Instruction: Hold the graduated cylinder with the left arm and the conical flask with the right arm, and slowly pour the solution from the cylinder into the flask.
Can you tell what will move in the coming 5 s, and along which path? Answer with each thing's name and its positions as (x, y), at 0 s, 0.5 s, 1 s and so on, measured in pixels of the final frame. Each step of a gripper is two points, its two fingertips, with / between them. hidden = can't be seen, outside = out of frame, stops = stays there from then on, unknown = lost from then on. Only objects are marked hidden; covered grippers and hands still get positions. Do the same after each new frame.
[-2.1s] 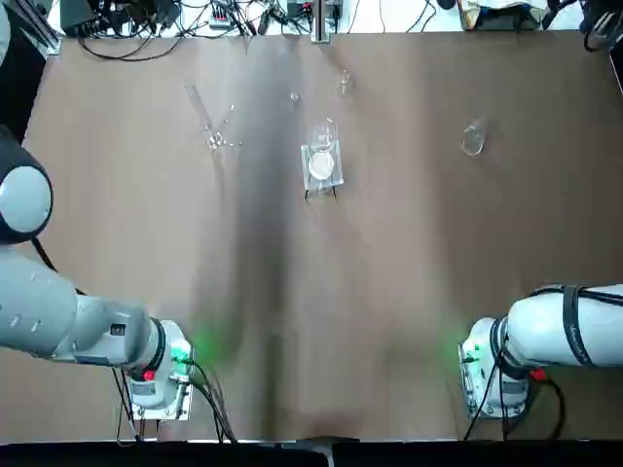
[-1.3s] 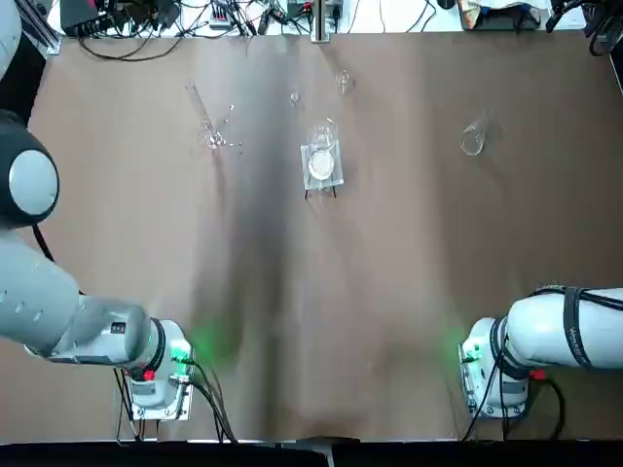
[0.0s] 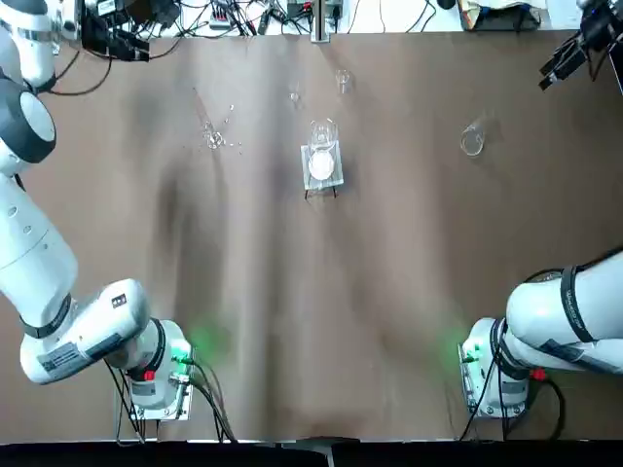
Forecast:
clear glass graduated cylinder: (204, 118) (204, 118) (204, 118) (204, 118) (204, 118) (204, 118) (203, 117) (201, 115) (201, 115) (201, 113) (206, 100)
left gripper: (150, 57)/(147, 46) (162, 94)/(167, 75) (175, 114)/(183, 89) (184, 121)/(193, 96) (190, 124)/(199, 99) (195, 125)/(204, 99) (198, 124)/(206, 102) (201, 122)/(206, 104) (202, 119)/(206, 107) (204, 114)/(207, 102) (207, 102)/(210, 90)
right gripper: (541, 88)/(541, 71) (525, 107)/(518, 83) (510, 118)/(502, 90) (498, 127)/(493, 100) (491, 131)/(488, 107) (487, 131)/(485, 110) (484, 131)/(482, 110) (480, 132)/(478, 111) (480, 134)/(479, 114) (483, 133)/(482, 112) (483, 131)/(482, 110)

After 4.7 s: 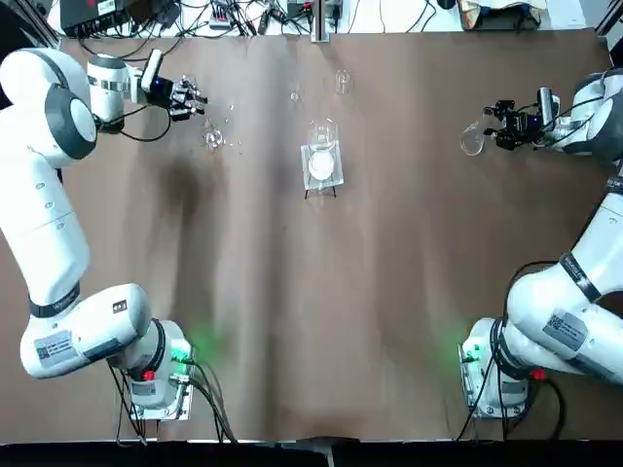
clear glass graduated cylinder: (202, 111) (207, 94) (227, 86) (248, 79) (267, 74) (270, 85) (273, 93) (277, 96) (279, 100) stops
clear glass conical flask: (476, 135) (476, 135) (476, 135) (476, 135) (476, 135) (476, 135) (476, 135) (479, 128) (488, 116) (502, 89) (503, 72)
left gripper: (204, 112)/(207, 100) (209, 96)/(212, 85) (230, 90)/(233, 78) (252, 83)/(256, 72) (272, 81)/(276, 69) (276, 91)/(281, 79) (280, 99)/(285, 87) (284, 104)/(289, 92) (286, 110)/(292, 98) (287, 113)/(292, 101) (287, 117)/(292, 104)
right gripper: (484, 132)/(483, 111) (483, 131)/(482, 109) (482, 131)/(481, 111) (481, 131)/(480, 112) (480, 130)/(479, 114) (480, 128)/(480, 113) (480, 126)/(480, 112) (482, 119)/(482, 105) (489, 104)/(489, 90) (498, 73)/(496, 60) (494, 55)/(491, 42)

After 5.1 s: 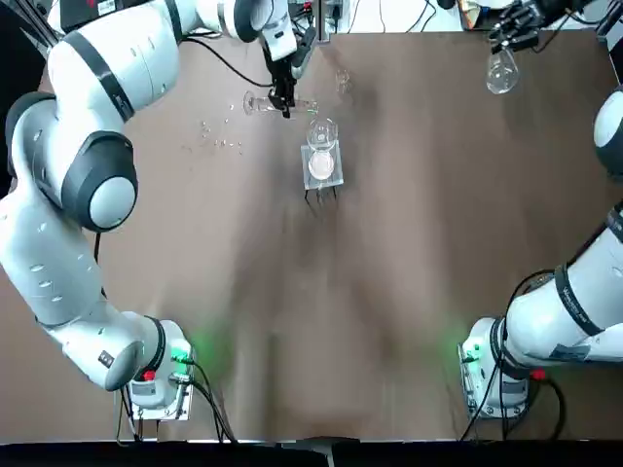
clear glass conical flask: (502, 69) (478, 70) (457, 70) (439, 78) (427, 88) (418, 96) (404, 103) (394, 108) (394, 111) (396, 113) (396, 115)
right gripper: (492, 52)/(489, 38) (466, 52)/(462, 38) (443, 52)/(439, 38) (422, 59)/(419, 45) (408, 69)/(405, 55) (396, 76)/(393, 62) (382, 83)/(380, 68) (372, 87)/(371, 73) (371, 90)/(371, 76) (372, 95)/(372, 81) (372, 100)/(373, 86)

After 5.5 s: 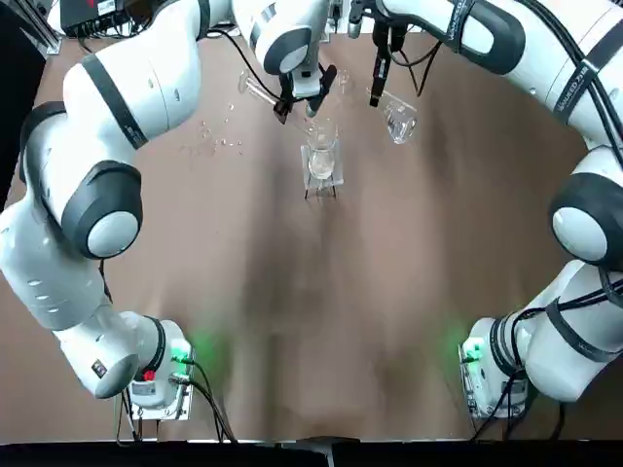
clear glass graduated cylinder: (274, 101) (275, 101) (276, 102) (268, 92) (253, 64) (230, 60) (211, 77) (201, 91) (195, 100) (192, 110) (191, 117)
clear glass conical flask: (397, 118) (398, 113) (397, 109) (394, 113) (383, 111) (367, 105) (362, 112) stops
left gripper: (283, 124)/(289, 111) (283, 123)/(289, 111) (285, 121)/(291, 108) (278, 102)/(283, 89) (261, 69)/(267, 56) (234, 60)/(239, 47) (213, 78)/(218, 65) (203, 94)/(207, 82) (198, 105)/(202, 94) (194, 114)/(198, 101) (192, 119)/(197, 103)
right gripper: (373, 106)/(374, 91) (375, 104)/(375, 89) (374, 100)/(375, 86) (370, 107)/(370, 93) (358, 115)/(356, 100) (340, 116)/(337, 101) (338, 127)/(335, 112) (339, 133)/(336, 116) stops

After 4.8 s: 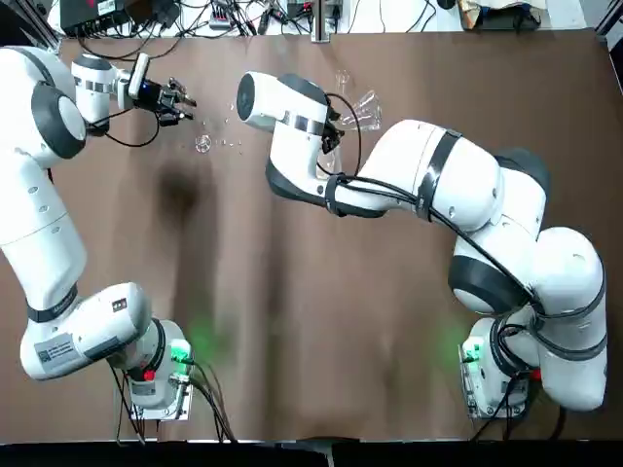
clear glass conical flask: (359, 114) (359, 113) (359, 110) (360, 108) (360, 107) (361, 107) (362, 107) (362, 112) (369, 102) (413, 69) (464, 60)
left gripper: (193, 118)/(197, 104) (189, 121)/(195, 99) (167, 114)/(174, 81) (136, 79)/(147, 45) (153, 60)/(155, 27) (163, 56)/(153, 31) (170, 54)/(148, 37) (170, 55)/(140, 49) (169, 54)/(134, 53) stops
right gripper: (340, 134)/(336, 115) (340, 134)/(336, 115) (341, 132)/(337, 113) (342, 129)/(337, 110) (342, 128)/(337, 110) (342, 128)/(337, 110) (343, 128)/(338, 110) (341, 128)/(337, 111) (345, 108)/(342, 93) (388, 67)/(389, 52) (452, 49)/(449, 36)

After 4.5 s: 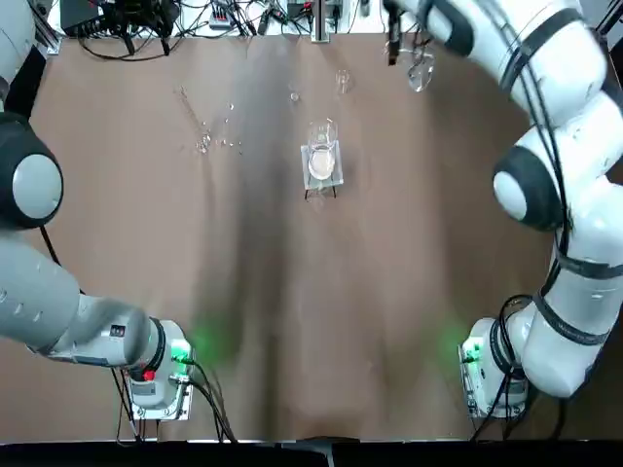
clear glass conical flask: (417, 67) (468, 60) (475, 87) (480, 117) (482, 129) (483, 135) (484, 137) stops
left gripper: (167, 54)/(131, 54) (167, 54)/(131, 54) (167, 48)/(131, 49) (167, 43)/(132, 44) stops
right gripper: (391, 64)/(392, 50) (456, 48)/(453, 35) (473, 73)/(470, 61) (486, 101)/(483, 90) (492, 116)/(489, 104) (493, 124)/(489, 111) (500, 114)/(494, 98) (510, 96)/(503, 76) (520, 78)/(512, 54) (508, 53)/(503, 28) (491, 35)/(487, 10)

